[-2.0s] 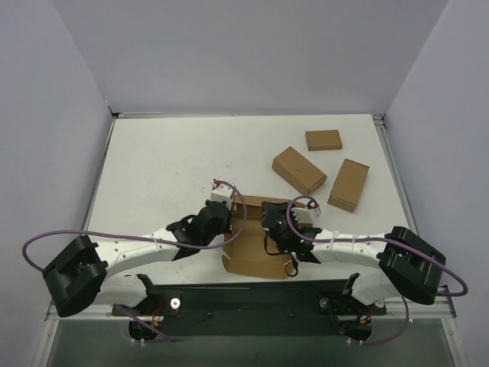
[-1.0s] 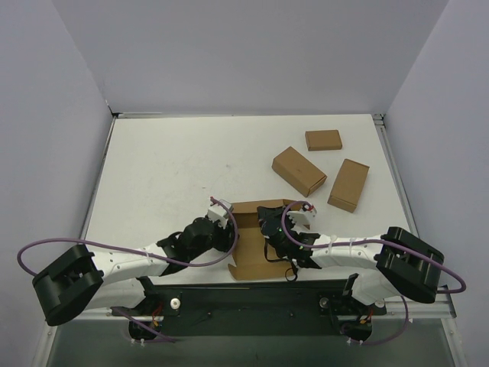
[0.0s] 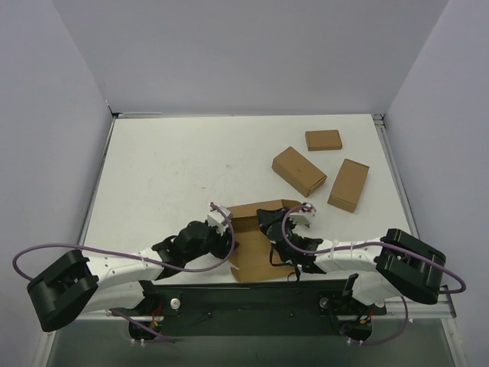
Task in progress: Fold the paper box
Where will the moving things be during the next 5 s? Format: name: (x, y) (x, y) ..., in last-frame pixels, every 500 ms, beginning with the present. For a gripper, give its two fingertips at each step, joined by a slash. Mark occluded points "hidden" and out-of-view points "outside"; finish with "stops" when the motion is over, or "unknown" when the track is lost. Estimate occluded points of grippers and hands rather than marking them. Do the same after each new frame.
robot's left gripper: (231, 236)/(239, 243) (228, 232)/(240, 243) (212, 230)/(226, 238) (210, 225)/(224, 234) (195, 227)/(212, 231) (210, 231)/(225, 238) (225, 232)/(237, 241) (227, 228)/(239, 238) (233, 229)/(240, 235) (234, 227)/(237, 230) (234, 223)/(237, 225)

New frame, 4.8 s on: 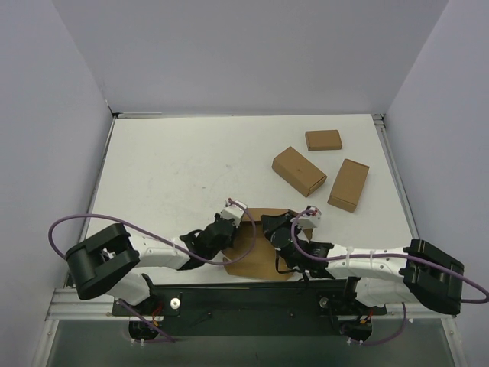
unfolded brown cardboard box: (262, 243) (261, 244) (258, 245) (251, 244) (249, 245) (247, 244) (244, 245) (243, 245) (244, 244) (246, 238) (246, 236)
robot's left gripper: (233, 224)/(236, 226) (233, 223)/(236, 224) (236, 223)/(237, 223) (230, 221)/(231, 221) (231, 222)/(232, 223) (229, 221)/(229, 221) (227, 220)/(228, 220) (226, 220)/(227, 220) (228, 218)/(229, 218) (217, 220)/(231, 225) (212, 203)/(229, 206)
robot's right gripper: (262, 217)/(264, 218) (264, 218)/(266, 220) (266, 221)/(270, 224) (288, 219)/(307, 225) (286, 239)/(309, 238) (295, 241)/(298, 241) (294, 243)/(297, 243) (293, 243)/(296, 243) (292, 243)/(295, 243) stops

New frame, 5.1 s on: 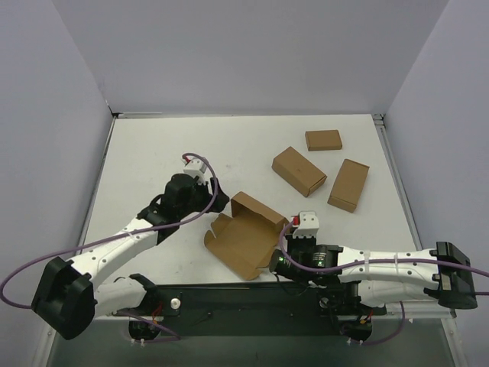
unfolded brown cardboard box: (246, 236) (246, 236) (246, 236) (246, 236) (239, 236) (235, 238) (235, 238) (236, 238) (238, 236) (244, 234) (247, 232)
robot's left gripper: (213, 196)/(229, 198) (224, 195)/(238, 197) (230, 193)/(238, 193) (230, 196)/(235, 197) (216, 203)/(222, 203) (203, 203)/(217, 204) (202, 188)/(218, 190) (204, 197)/(220, 200) (212, 203)/(225, 205) (218, 208)/(225, 209) (217, 208)/(224, 210)
robot's right gripper: (294, 240)/(297, 240) (294, 240)/(297, 240) (293, 241)/(296, 241) (293, 240)/(296, 240) (280, 229)/(286, 229) (277, 231)/(303, 229) (262, 223)/(282, 227) (258, 223)/(273, 231) (263, 216)/(277, 225) (261, 210)/(271, 217) (267, 204)/(282, 214)

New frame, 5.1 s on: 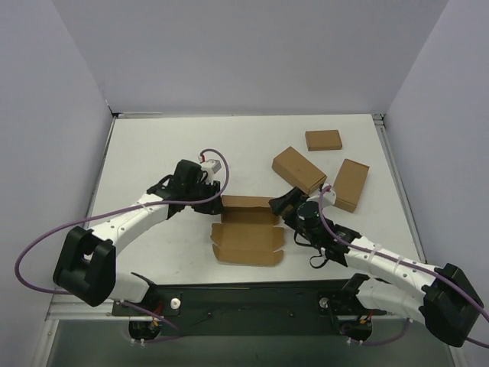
robot's right gripper: (271, 201)/(286, 212) (266, 204)/(282, 214) (260, 199)/(269, 205) (261, 198)/(263, 199) (266, 205)/(278, 212) (278, 214)/(286, 216) (272, 209)/(280, 210) (266, 208)/(271, 209) (260, 211)/(266, 211) (269, 211)/(290, 210) (288, 216)/(308, 216)

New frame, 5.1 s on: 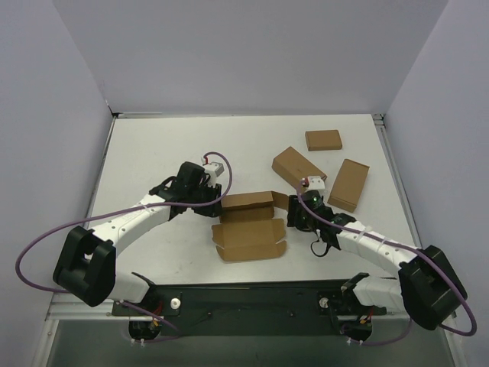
unfolded brown cardboard box: (249, 226) (247, 213) (232, 209) (232, 209) (232, 209) (233, 229) (232, 232) (228, 226) (224, 217) stops
robot's left gripper: (216, 210)/(222, 212) (216, 210)/(221, 212) (218, 202)/(225, 206) (251, 218)/(255, 220) (259, 232)/(259, 233) (268, 236)/(268, 236) (266, 237)/(268, 238) (233, 215)/(243, 220) (185, 190)/(202, 188) (192, 180)/(205, 177) (199, 180)/(203, 179)
robot's right gripper: (289, 216)/(304, 216) (281, 208)/(284, 208) (280, 213)/(283, 213) (279, 213)/(282, 213) (279, 213)/(282, 213) (269, 219)/(271, 219) stops

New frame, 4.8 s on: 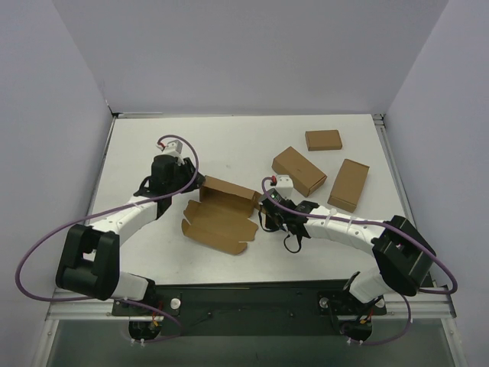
unfolded brown cardboard box: (222, 214) (229, 214) (232, 217) (235, 219) (235, 218) (235, 218) (237, 216) (237, 214) (244, 223) (251, 235) (258, 243)
robot's left gripper: (197, 179)/(204, 177) (204, 184)/(207, 183) (206, 188)/(209, 188) (208, 192)/(210, 191) (207, 192)/(210, 191) (208, 192)/(210, 192) (208, 192)/(211, 192) (208, 191)/(210, 191) (210, 193)/(212, 193) (200, 185)/(213, 186) (230, 206)/(240, 220)
robot's right gripper: (269, 220)/(272, 220) (267, 218)/(269, 218) (262, 219)/(264, 219) (253, 222)/(268, 221) (276, 206)/(294, 206) (263, 212)/(280, 205) (253, 209)/(269, 199) (255, 199)/(263, 195) (262, 196)/(265, 195) (264, 209)/(267, 207) (270, 225)/(273, 223)

